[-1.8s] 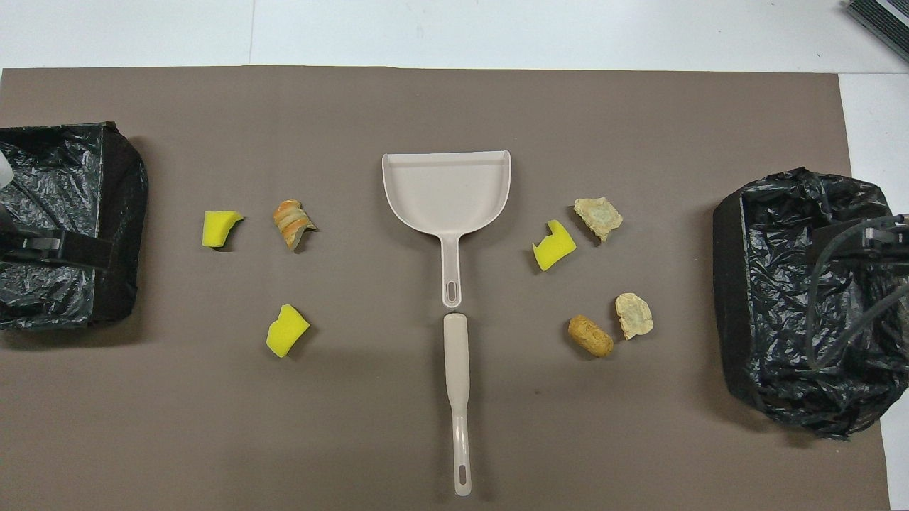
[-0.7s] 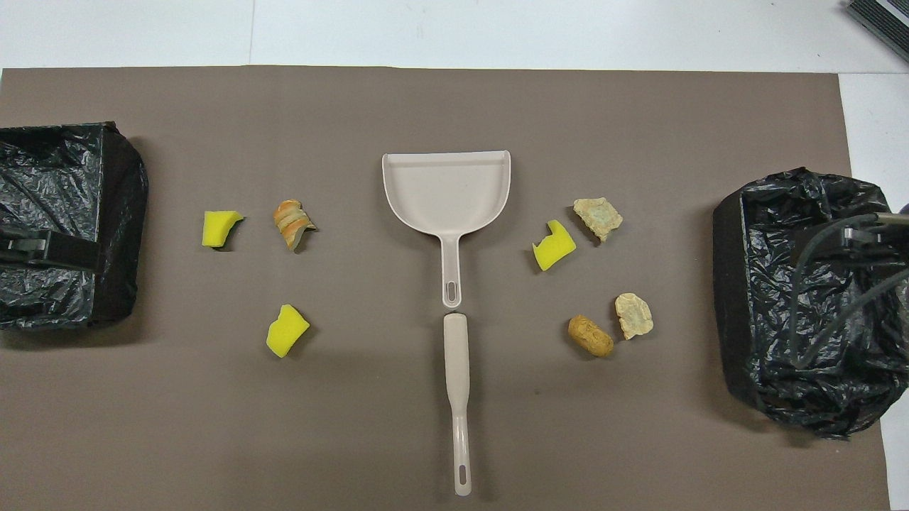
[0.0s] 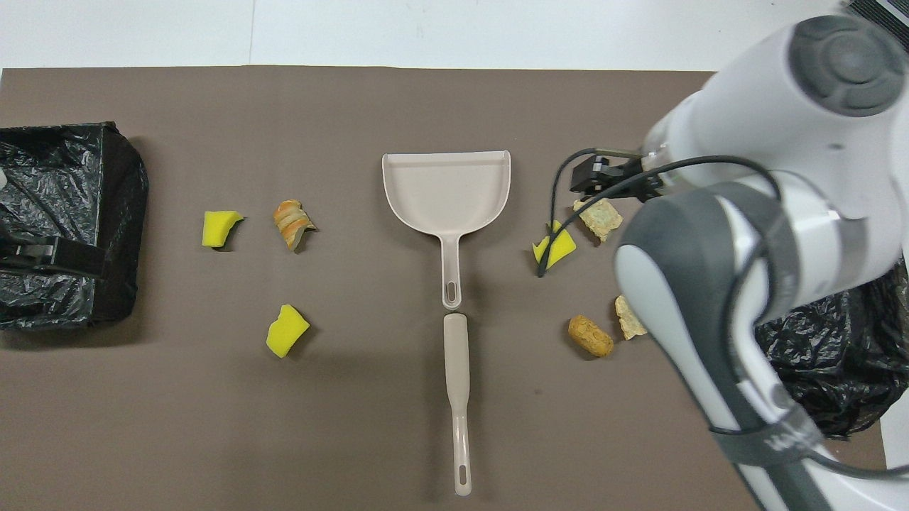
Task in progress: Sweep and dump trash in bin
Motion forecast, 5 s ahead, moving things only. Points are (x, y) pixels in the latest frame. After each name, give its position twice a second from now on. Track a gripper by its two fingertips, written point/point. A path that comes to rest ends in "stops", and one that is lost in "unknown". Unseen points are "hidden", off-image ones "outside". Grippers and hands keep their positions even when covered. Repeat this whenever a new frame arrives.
beige dustpan: (447, 210) (447, 210) (447, 210) (459, 210) (490, 191) (521, 184) (549, 189) (562, 197) (553, 204) (539, 201) (502, 226)
beige hand brush: (457, 402) (457, 402) (457, 402) (457, 402) (457, 402) (457, 402) (457, 402) (456, 402) (446, 391) (396, 343) (295, 282)
robot's left gripper: (100, 269)/(19, 266) (133, 277)/(60, 274) (154, 278)/(86, 276) (182, 280)/(118, 277) (237, 310)/(177, 301) (333, 360)/(276, 346) (447, 413)/(392, 403) (476, 437)/(432, 432) (459, 433)/(444, 432) (412, 377)/(396, 378) (310, 309)/(293, 314)
robot's right gripper: (648, 206)/(582, 194) (520, 230)/(463, 219) (476, 264)/(425, 256) (461, 260)/(442, 257) (493, 234)/(474, 234) (583, 202)/(564, 208) (616, 192)/(604, 207) (638, 206)/(633, 224) (631, 203)/(626, 221) (608, 202)/(604, 221) (558, 222)/(555, 241)

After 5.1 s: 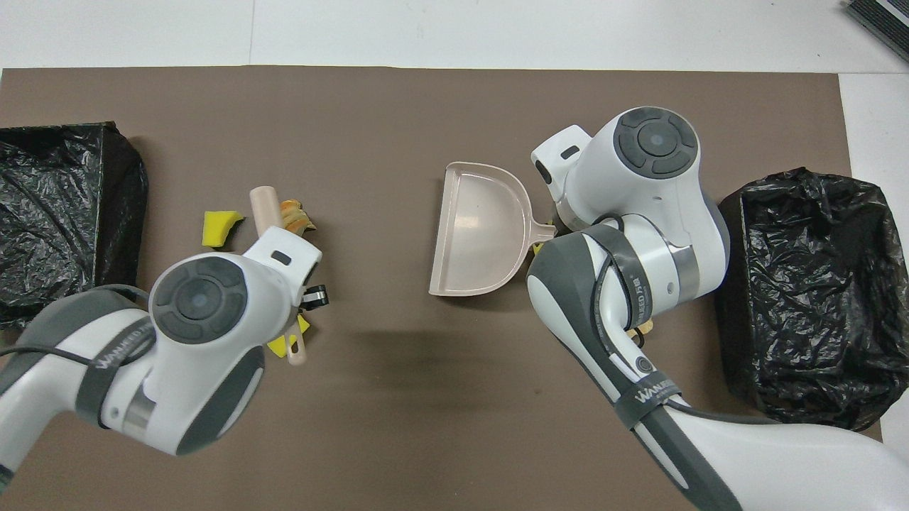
beige dustpan: (496, 230) (481, 240) (465, 244) (459, 243) (459, 243) (460, 243) stops
beige hand brush: (280, 274) (194, 255) (216, 259) (294, 271) (378, 297) (408, 314) (329, 316) (264, 336) (265, 358) (318, 348) (402, 323)
small yellow sponge piece: (220, 227) (220, 227) (246, 226) (327, 237) (414, 256) (459, 267) (460, 268) (462, 268) (464, 267) stops
striped croissant piece: (293, 223) (293, 223) (293, 223) (355, 240) (462, 252) (470, 240) stops
yellow sponge wedge: (287, 331) (287, 331) (287, 331) (287, 331) hidden (287, 331) hidden (287, 331) (294, 325) (327, 302) (429, 282)
robot's left gripper: (292, 302)/(276, 307) (199, 280)/(183, 285) (222, 290)/(207, 292) (296, 297)/(282, 295) (387, 331)/(373, 328) (424, 340)/(410, 341) (362, 325)/(348, 333) (282, 351)/(268, 362) (285, 379)/(272, 389) (337, 371)/(323, 378) (421, 348)/(407, 352)
robot's right gripper: (555, 226)/(552, 245) (542, 236)/(540, 255) (522, 240)/(520, 258) (519, 242)/(516, 259) (520, 242)/(517, 260) (521, 243)/(518, 260) (521, 243)/(518, 261) (529, 244)/(525, 262) stops

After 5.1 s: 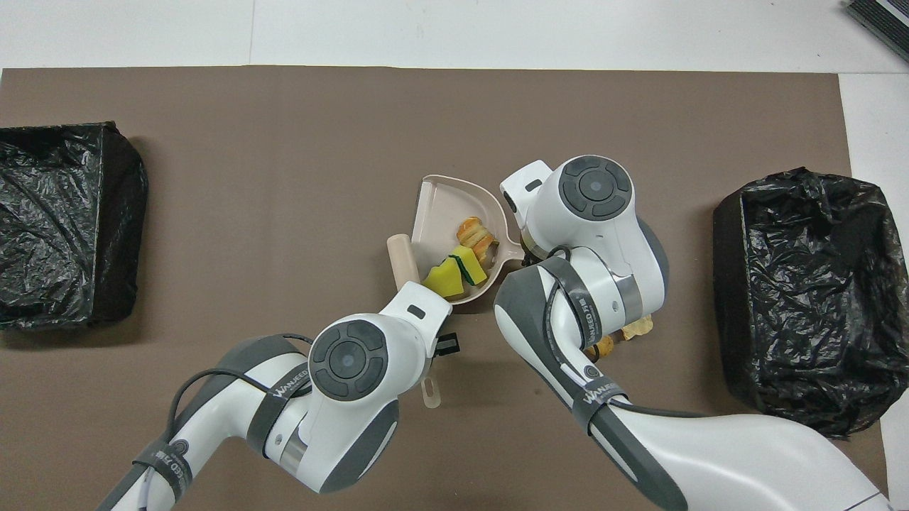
beige dustpan: (467, 243) (467, 243) (467, 243) (475, 233) (513, 204) (626, 184) (765, 220) (863, 258) (872, 279) (864, 280) (880, 249)
beige hand brush: (415, 319) (418, 317) (352, 283) (273, 273) (266, 278) (296, 316) (377, 377) (401, 405) (409, 414) stops
small yellow sponge piece: (470, 264) (472, 264) (470, 265) (476, 258) (511, 236) (623, 220) (760, 250) (855, 279) (825, 293) (777, 303) (770, 306)
striped croissant piece: (477, 240) (477, 239) (479, 240) (486, 231) (523, 207) (633, 188) (761, 215) (857, 246) (820, 262) (773, 270) (771, 273)
yellow sponge wedge: (445, 280) (449, 277) (437, 281) (441, 273) (474, 248) (584, 228) (724, 266) (826, 304) (817, 325) (782, 336) (779, 339)
robot's left gripper: (429, 347)/(414, 351) (434, 345)/(420, 349) (371, 311)/(356, 316) (284, 301)/(267, 307) (281, 305)/(264, 310) (307, 348)/(290, 352) (400, 421)/(384, 422) (418, 446)/(403, 447) (423, 421)/(377, 429) (372, 369)/(312, 379) (255, 314)/(189, 319)
robot's right gripper: (529, 244)/(525, 262) (529, 244)/(526, 262) (530, 244)/(526, 262) (534, 238)/(530, 255) (579, 223)/(573, 241) (716, 206)/(710, 226) (869, 238)/(868, 259) outside outside outside outside

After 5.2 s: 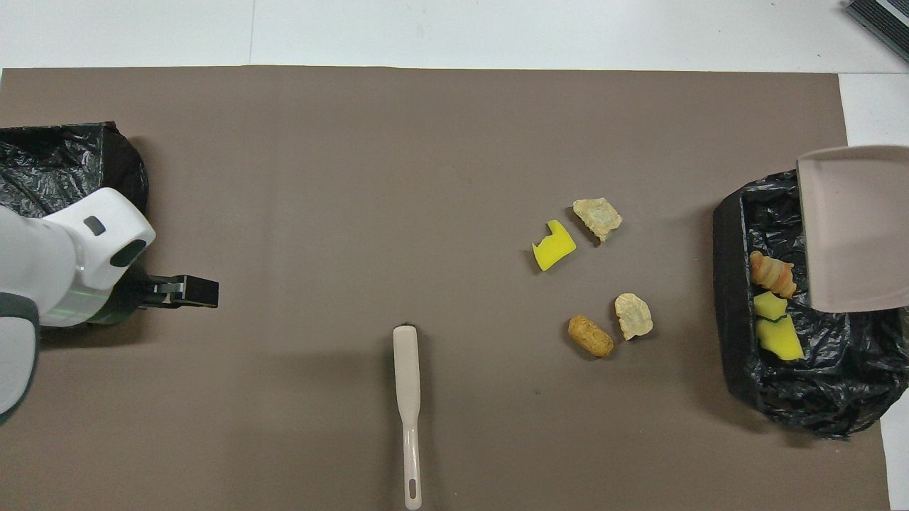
beige dustpan: (888, 229) (709, 152) (548, 122) (437, 165) (402, 203) stops
beige hand brush: (409, 414) (409, 414) (409, 414) (409, 414) (409, 414) (409, 414) (409, 414) (409, 414) (409, 414) (411, 414) (417, 398)
robot's left gripper: (211, 297)/(145, 300) (123, 273)/(48, 275) (105, 255)/(27, 258) (114, 254)/(36, 254) (107, 253)/(30, 255) (113, 259)/(36, 260) (114, 260)/(37, 261) (121, 267)/(44, 266) (122, 271)/(45, 271) (122, 271)/(45, 271) (123, 262)/(46, 262)
robot's right gripper: outside (786, 176)/(772, 198) (588, 172)/(569, 181) (448, 213)/(428, 214) (407, 249)/(389, 248) (424, 239)/(382, 237) (445, 311)/(382, 306) (447, 433)/(389, 433) (443, 456)/(388, 456) (423, 462)/(400, 463) (416, 443)/(400, 443)

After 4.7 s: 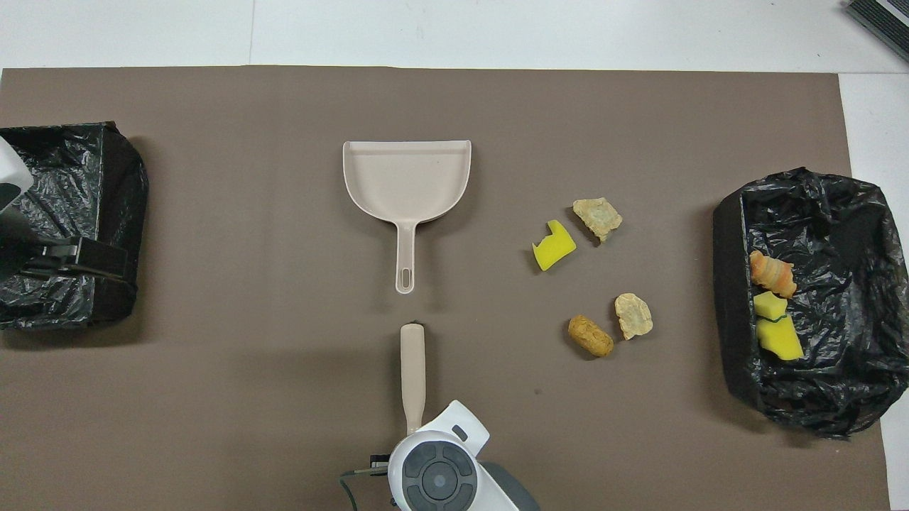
beige dustpan: (406, 200) (406, 200) (406, 200) (406, 200) (406, 200) (391, 195) (374, 190) (350, 190) (328, 197) (337, 239) (375, 288)
beige hand brush: (413, 413) (419, 387) (515, 371) (645, 356) (675, 365) (652, 353) (623, 339) (640, 265) (648, 206) (604, 288) (633, 312)
notched yellow sponge piece: (554, 246) (554, 246) (554, 246) (554, 246) (554, 246) (554, 246) (554, 246) (554, 246) (554, 246) (521, 282) (510, 295)
angular pale bread scrap: (598, 217) (598, 217) (598, 217) (598, 217) (598, 217) (598, 217) (598, 217) (598, 217) (597, 219) (565, 286) (554, 309)
oval pale bread scrap: (633, 315) (633, 315) (633, 315) (633, 315) (633, 315) (602, 318) (566, 322) (560, 322) (560, 322) (551, 343) (548, 352)
golden brown nugget: (589, 335) (589, 335) (589, 335) (589, 335) (589, 335) (573, 341) (554, 348) (551, 349) (551, 349) (544, 371) (542, 380)
robot's left gripper: (122, 271)/(45, 271) (149, 246)/(75, 244) (281, 208)/(218, 206) (403, 236)/(349, 239) (426, 261)/(377, 265) (420, 265)/(391, 267) (391, 252)/(374, 254) (329, 259)/(311, 255) (255, 257)/(243, 245) (237, 267)/(232, 249) (286, 308)/(286, 289)
robot's right gripper: (420, 460)/(404, 461) (421, 435)/(405, 434) (510, 436)/(491, 434) (656, 399)/(638, 398) (692, 411)/(675, 411) (637, 414)/(621, 414) (619, 400)/(603, 401) (687, 297)/(671, 305) (680, 224)/(670, 236) (631, 321)/(619, 330) (656, 347)/(639, 350)

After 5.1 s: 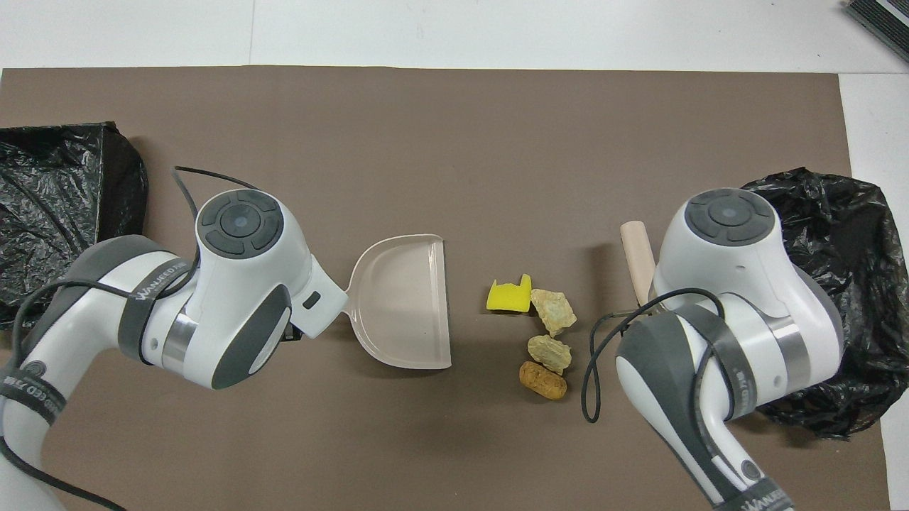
beige hand brush: (649, 312) (610, 362) (544, 373) (495, 371) (519, 367) (596, 397) (598, 438) (559, 433) (517, 379) (482, 344) (522, 369)
notched yellow sponge piece: (510, 295) (505, 294) (483, 279) (460, 239) stops
angular pale bread scrap: (554, 309) (547, 309) (513, 300) (457, 279) (443, 283) (436, 286) stops
oval pale bread scrap: (548, 352) (543, 352) (515, 352) (464, 345) (422, 334) (405, 329) stops
golden brown nugget: (543, 380) (542, 381) (540, 383) hidden hidden (540, 385) (540, 385) (525, 381) (493, 370) (484, 365) (486, 365)
robot's left gripper: (298, 312)/(297, 293) (311, 317)/(310, 298) stops
robot's right gripper: (668, 354)/(651, 355) (623, 407)/(607, 406) (557, 417)/(542, 416) (483, 419)/(468, 417) (470, 420)/(453, 419) (613, 456)/(593, 455) outside/(598, 507) (551, 488)/(535, 482) (518, 424)/(504, 422) (477, 388)/(462, 387) (531, 407)/(515, 406)

